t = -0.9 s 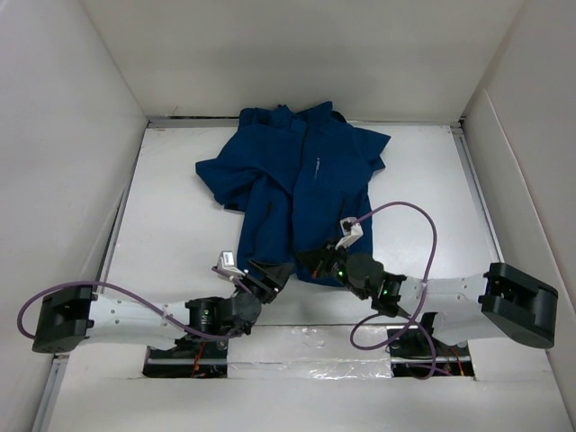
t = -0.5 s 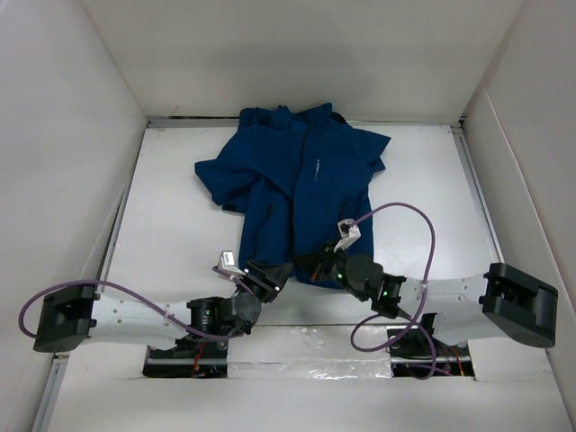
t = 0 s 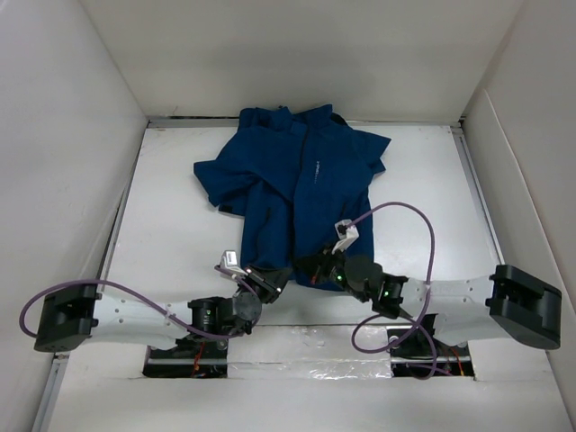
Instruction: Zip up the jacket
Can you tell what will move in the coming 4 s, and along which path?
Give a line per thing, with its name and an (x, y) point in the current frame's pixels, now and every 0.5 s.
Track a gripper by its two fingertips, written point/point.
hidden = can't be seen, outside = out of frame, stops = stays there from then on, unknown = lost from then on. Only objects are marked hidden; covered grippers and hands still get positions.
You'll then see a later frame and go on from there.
dark blue jacket: (296, 189) (294, 190) (292, 193) (330, 187) (298, 229) (285, 246) (292, 242) (311, 228) (335, 210)
robot's left gripper: (288, 267)/(288, 267) (282, 265)/(282, 265) (279, 270)/(279, 270) (245, 232)/(245, 232) (202, 218)/(202, 218) (210, 227)/(229, 217) (220, 214)/(247, 205) (188, 205)/(207, 193) (220, 201)/(251, 193)
robot's right gripper: (295, 257)/(295, 257) (278, 241)/(278, 241) (301, 192)/(301, 192) (401, 66)/(401, 66) (440, 76)/(440, 76) (314, 152)/(331, 148) (275, 237)/(292, 229) (323, 167)/(341, 173) (309, 122)/(336, 113)

